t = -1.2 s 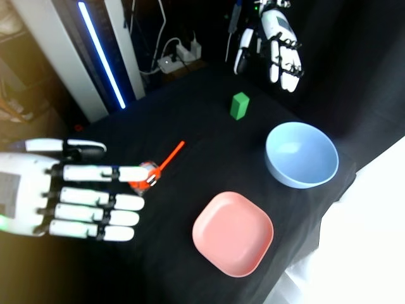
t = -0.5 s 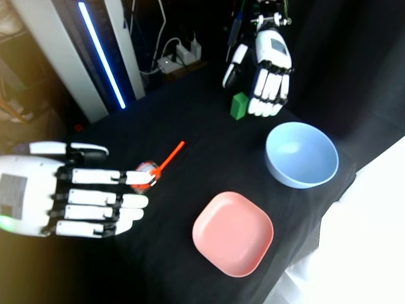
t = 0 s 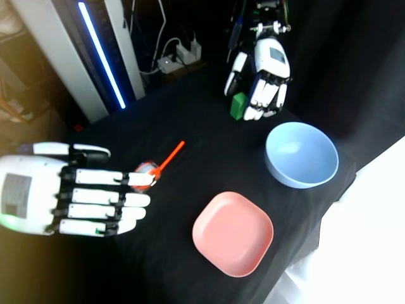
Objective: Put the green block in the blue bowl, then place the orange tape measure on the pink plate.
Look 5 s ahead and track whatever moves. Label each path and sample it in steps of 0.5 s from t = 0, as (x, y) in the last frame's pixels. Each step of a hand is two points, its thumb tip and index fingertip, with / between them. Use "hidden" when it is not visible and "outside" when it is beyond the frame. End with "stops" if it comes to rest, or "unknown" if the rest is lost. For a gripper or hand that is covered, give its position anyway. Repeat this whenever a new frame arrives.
green block: (239, 106) (240, 105) (247, 101) (265, 121) (283, 141) (291, 156) (294, 164) stops
orange tape measure: (146, 177) (146, 177) (146, 177) (146, 177) (146, 177) (146, 177) (146, 177) (146, 177) (145, 176) (144, 174) (143, 165)
left robot hand: (108, 155)/(153, 179) (109, 156)/(153, 179) (110, 156)/(154, 180) (111, 159)/(154, 182) (112, 162)/(154, 184) (112, 161)/(154, 183) (113, 155)/(156, 177) (120, 146)/(164, 165) (129, 148)/(171, 160) (132, 164)/(166, 174) (131, 158)/(161, 170)
right robot hand: (227, 94)/(247, 118) (230, 99)/(241, 114) (237, 94)/(247, 106) (254, 114)/(266, 127) (271, 135)/(286, 148) (262, 127)/(295, 151) (242, 102)/(285, 130) (225, 75)/(265, 95) (223, 70)/(266, 89) (221, 72)/(262, 90) (221, 72)/(259, 92)

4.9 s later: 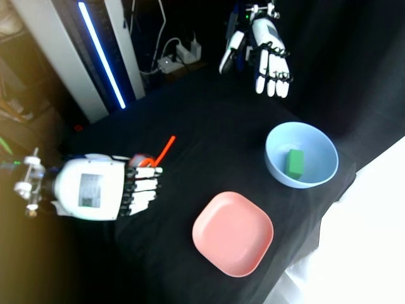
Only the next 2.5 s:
orange tape measure: (142, 168) (146, 156) (199, 181) (221, 206) (244, 222) (244, 222)
left robot hand: (132, 161)/(159, 172) (127, 147)/(169, 163) (184, 172)/(220, 192) (211, 198)/(252, 220) (221, 181)/(299, 224) (157, 117)/(216, 132)
right robot hand: (221, 72)/(259, 92) (221, 71)/(258, 91) (221, 71)/(258, 91) (220, 73)/(256, 95) (218, 73)/(256, 95) (223, 63)/(271, 71)

